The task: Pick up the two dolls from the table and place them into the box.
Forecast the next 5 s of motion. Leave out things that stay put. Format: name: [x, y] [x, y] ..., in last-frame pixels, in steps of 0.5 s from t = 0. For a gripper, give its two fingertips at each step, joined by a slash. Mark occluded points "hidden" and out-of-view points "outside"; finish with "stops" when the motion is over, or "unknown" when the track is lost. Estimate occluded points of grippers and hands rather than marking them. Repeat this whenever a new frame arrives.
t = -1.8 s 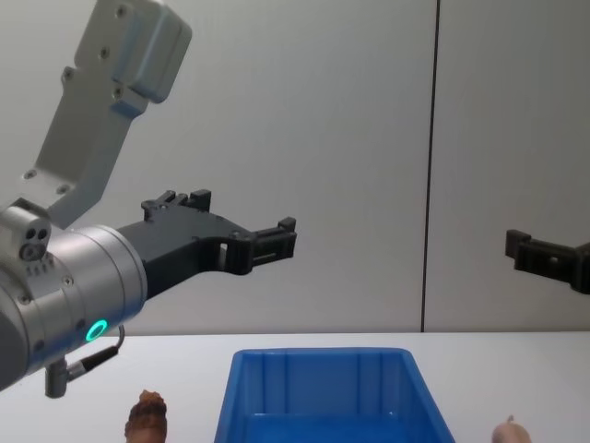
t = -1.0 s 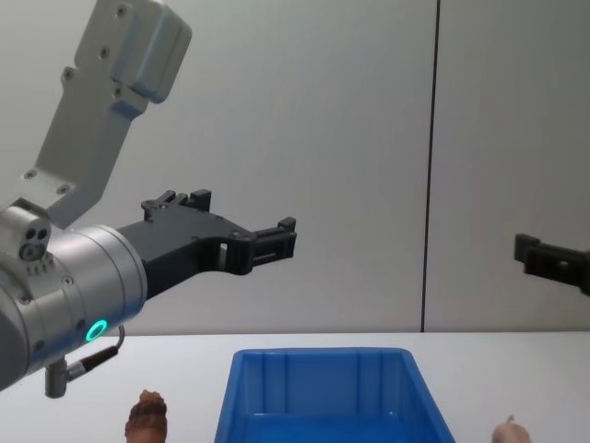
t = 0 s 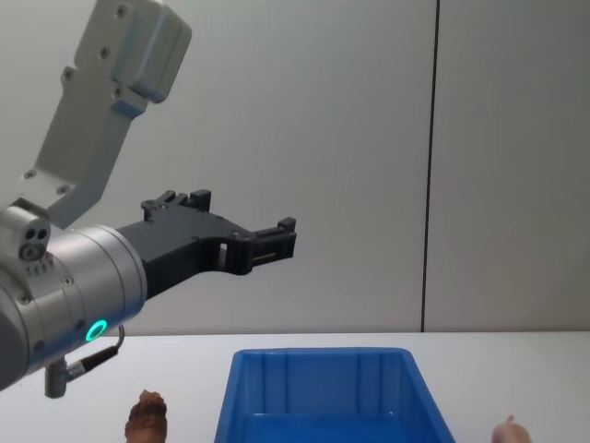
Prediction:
blue toy figure: hidden hidden hidden hidden [588, 436] [536, 366] [475, 315] [395, 329] hidden hidden hidden
robot's right gripper: outside outside outside outside outside [550, 390]/[573, 381] [458, 334]/[475, 326] [363, 359]/[391, 344] [326, 385]/[384, 352] [382, 383]/[444, 352] [463, 403]/[528, 377]

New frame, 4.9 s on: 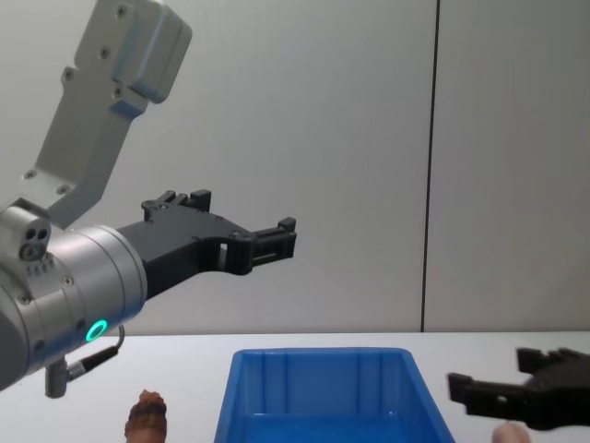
pink toy pig: [511, 435] [511, 435] [511, 435] [509, 434] [504, 429] [482, 358] [429, 359] [360, 413] [337, 414] stops
robot's right gripper: [452, 396]/[517, 370] outside/[562, 421] outside outside outside [492, 397]/[516, 387] [429, 333]/[452, 323] [357, 358]/[402, 337] [370, 367]/[433, 339] [450, 372]/[512, 345] [491, 374]/[553, 347]

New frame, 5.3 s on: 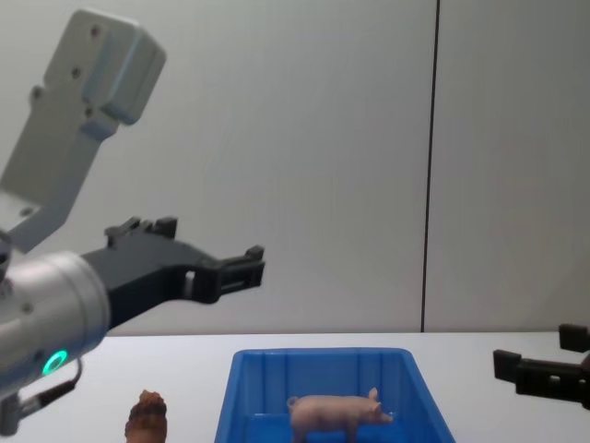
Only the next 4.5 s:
pink toy pig: [337, 414] [337, 414] [337, 414] [337, 414] [337, 414] [337, 414] [337, 414] [337, 414] [342, 413] [352, 410]
brown toy lion: [147, 424] [147, 424] [147, 424] [147, 424] [152, 425] [158, 425] [154, 402] [175, 338] [243, 343] [301, 439]
robot's left gripper: [172, 229]/[253, 258] [114, 305]/[199, 332] [91, 371]/[173, 397] [91, 420]/[169, 441] [108, 441]/outside outside [124, 436]/outside [137, 350]/[161, 357] [227, 305]/[251, 313] [266, 288]/[318, 308]

